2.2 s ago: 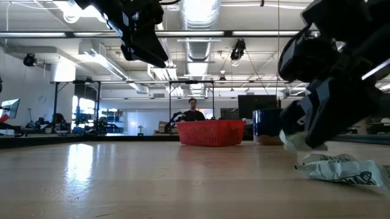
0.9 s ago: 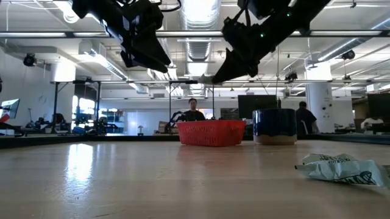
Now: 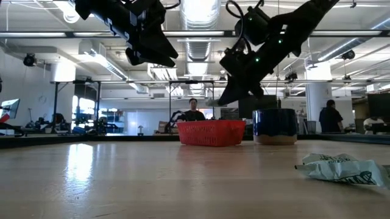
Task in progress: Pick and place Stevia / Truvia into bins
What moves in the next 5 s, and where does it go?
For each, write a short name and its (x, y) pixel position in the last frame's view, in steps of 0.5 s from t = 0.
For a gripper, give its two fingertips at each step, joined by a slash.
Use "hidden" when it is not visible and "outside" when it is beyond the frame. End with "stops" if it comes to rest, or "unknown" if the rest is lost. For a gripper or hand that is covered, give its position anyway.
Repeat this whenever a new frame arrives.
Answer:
white and green sweetener packet: (329, 161) (329, 161) (329, 161) (329, 161) (329, 161) (329, 161) (329, 161) (329, 161) (322, 152) (299, 109) (254, 98)
robot's left gripper: (173, 64)/(176, 57) (173, 64)/(175, 57) (173, 64)/(176, 57) (189, 54)/(191, 46) (204, 52)/(206, 38) (196, 62)/(200, 49) (173, 71)/(173, 58) (161, 75)/(161, 62) (159, 77)/(158, 65) (159, 79)/(158, 67) (170, 69)/(170, 57)
robot's right gripper: (219, 103)/(219, 103) (216, 110)/(216, 110) (211, 98)/(214, 101) (262, 84)/(257, 92) (334, 110)/(326, 115) (361, 88)/(345, 98) (321, 105)/(303, 116) (328, 170)/(309, 175) (322, 169)/(317, 170) (278, 93)/(278, 93) (233, 60)/(233, 60)

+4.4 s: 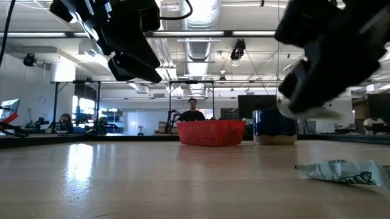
white and green sweetener packet: (308, 111) (263, 100) (227, 92) (220, 99) (202, 113) (193, 120) stops
white and green sweetener packet: (346, 173) (346, 173) (346, 173) (346, 173) (346, 173) (346, 173) (346, 173) (346, 173) (346, 173) (336, 171) (320, 167)
robot's left gripper: (158, 78)/(157, 67) (167, 72)/(167, 59) (179, 59)/(181, 46) (182, 58)/(184, 45) (181, 59)/(185, 48) (181, 61)/(184, 49) (175, 71)/(178, 61) (174, 73)/(176, 63) (173, 71)/(173, 59) (170, 69)/(170, 57) (168, 72)/(168, 60)
robot's right gripper: (297, 116)/(297, 116) (236, 55)/(236, 55) (225, 92)/(225, 92) (219, 97)/(219, 97) (203, 101)/(204, 103) (217, 95)/(216, 101) (282, 93)/(275, 102) (346, 105)/(335, 113) (364, 105)/(354, 130) (356, 169)/(339, 185) (331, 199)/(329, 191)

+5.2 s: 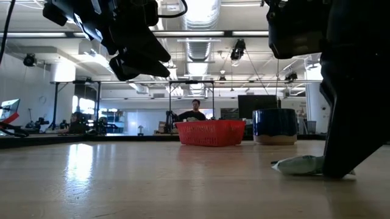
white and green sweetener packet: (313, 166) (310, 165) (274, 117) (236, 96) (216, 103) (214, 115) (214, 120) stops
robot's left gripper: (168, 72)/(168, 60) (167, 72)/(168, 60) (165, 72)/(165, 60) (164, 70)/(164, 56) (153, 61)/(150, 43) (149, 51)/(145, 33) (139, 27)/(135, 11) outside outside outside (115, 21)/(113, 14)
robot's right gripper: (327, 191)/(327, 184) (319, 175)/(319, 175) (284, 124)/(284, 124) (239, 89)/(239, 89) (228, 103)/(228, 103) (217, 112)/(217, 112) (213, 106)/(217, 104) (224, 39)/(227, 41) outside/(257, 5) outside outside

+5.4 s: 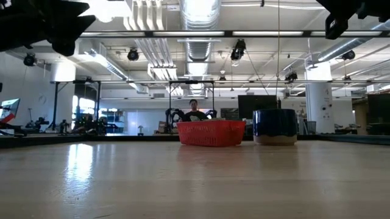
robot's left gripper: (100, 23)/(96, 15) (94, 14)/(89, 6) (93, 11)/(86, 3) (96, 41)/(88, 35) (95, 59)/(87, 55) (96, 64)/(87, 60) stops
robot's right gripper: outside outside/(316, 6) (318, 13)/(314, 18) (315, 29)/(311, 34) (315, 47)/(311, 53) (315, 48)/(311, 53) (316, 50)/(311, 54) stops

